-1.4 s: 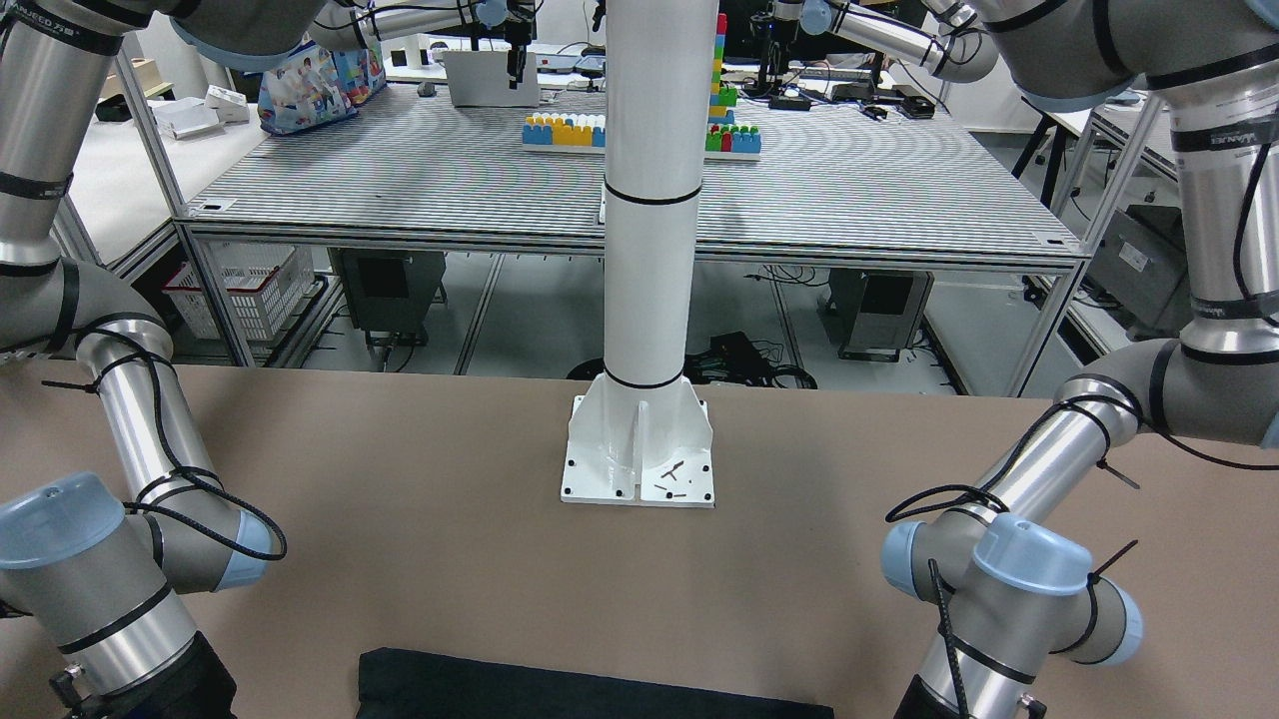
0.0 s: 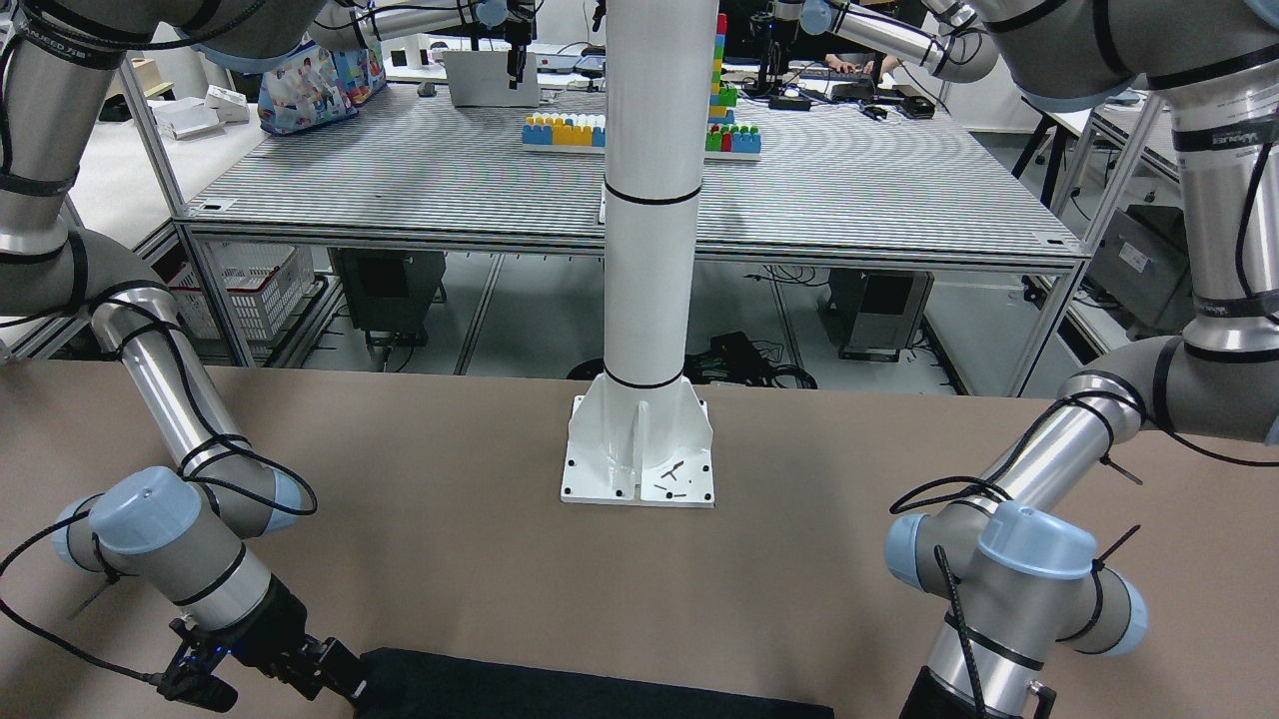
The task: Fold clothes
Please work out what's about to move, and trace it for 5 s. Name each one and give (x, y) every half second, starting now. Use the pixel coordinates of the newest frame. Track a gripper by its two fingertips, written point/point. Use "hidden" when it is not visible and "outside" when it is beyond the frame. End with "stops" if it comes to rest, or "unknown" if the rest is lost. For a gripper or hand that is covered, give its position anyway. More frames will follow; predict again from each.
black folded garment: (570, 695) (570, 695) (570, 695) (567, 694) (557, 678) (543, 655) (545, 646) (552, 642) stops
left gripper: (372, 691)/(354, 711) (385, 675)/(365, 693) (399, 659)/(377, 676) (397, 647)/(383, 657) (422, 599)/(413, 607) (463, 532)/(457, 540) (488, 515)/(471, 523) (507, 514)/(475, 523) (526, 513)/(479, 523) (504, 540)/(454, 550) (484, 563)/(432, 573)

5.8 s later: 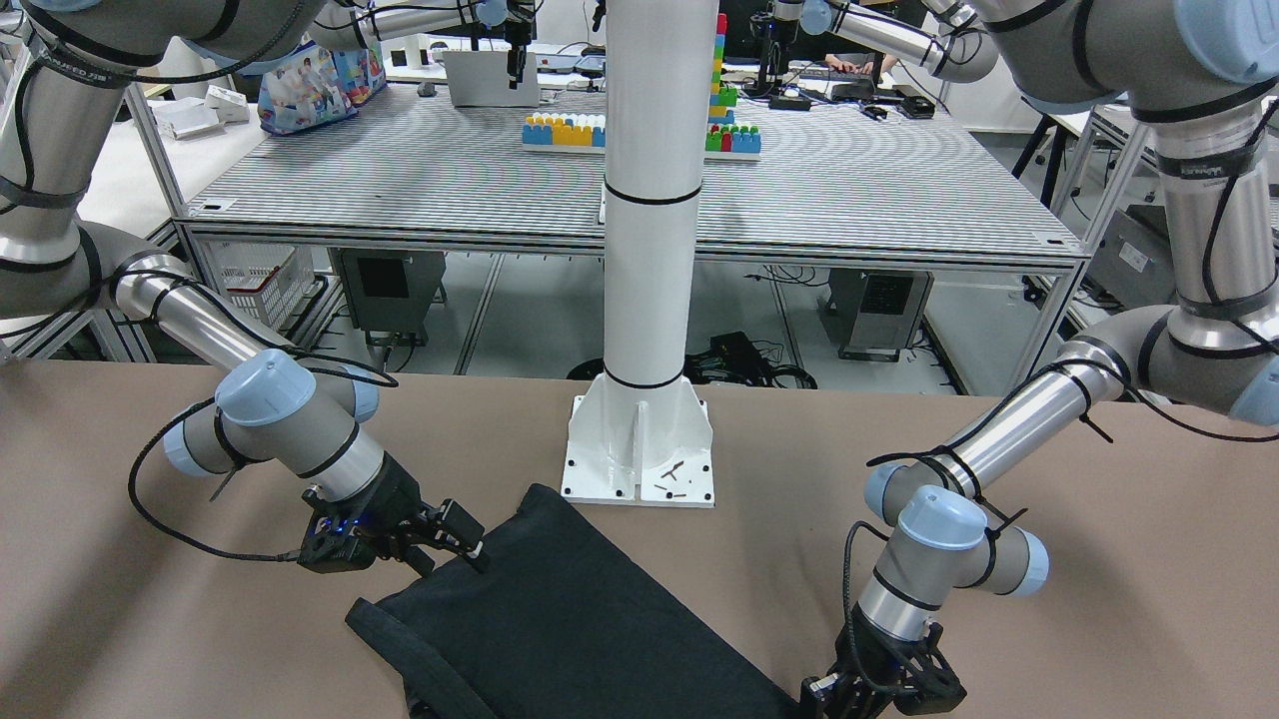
black folded garment: (560, 637) (577, 641) (595, 645) (613, 651) (632, 662) stops
left gripper: (484, 565)/(432, 573) (482, 569)/(429, 577) (481, 573)/(426, 581) (480, 577)/(424, 585) (480, 580)/(424, 588) (496, 596)/(433, 603) (519, 616)/(446, 621) (542, 636)/(460, 640) outside outside outside

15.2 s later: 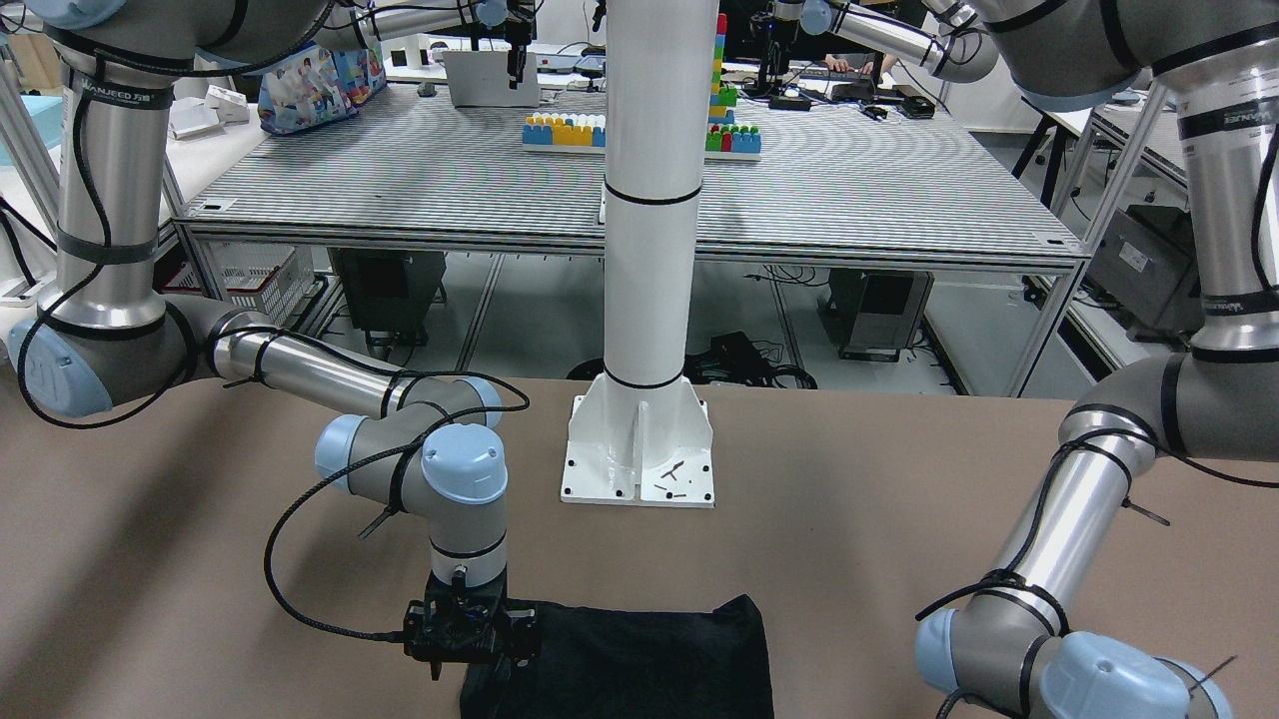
left gripper: (520, 683)/(436, 679) (499, 691)/(416, 685) (478, 698)/(396, 691) (470, 683)/(388, 678) (501, 656)/(424, 655) (545, 663)/(476, 664) (542, 670)/(476, 668) (543, 670)/(485, 666) (552, 654)/(512, 652) (566, 646)/(541, 646) (585, 649)/(572, 652)

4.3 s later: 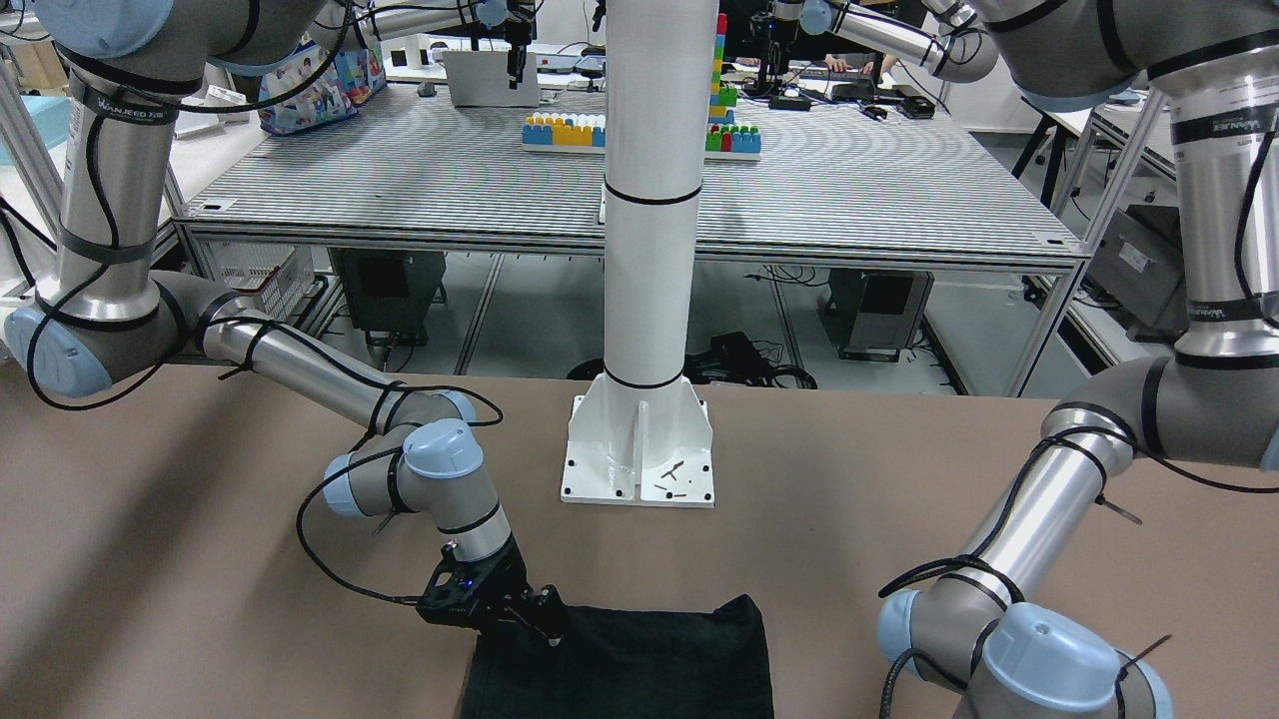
black folded garment: (618, 665) (633, 666) (646, 667) (655, 668) (663, 669) stops
left gripper: (558, 645)/(528, 643) (577, 648)/(559, 649) (591, 646)/(581, 651) (595, 638)/(585, 643) (599, 630)/(589, 635) (602, 624)/(592, 631) stops
right gripper: outside outside outside outside outside outside (821, 660)/(868, 668) (804, 637)/(848, 653) (790, 627)/(828, 645) (776, 619)/(809, 638) (765, 613)/(793, 633)

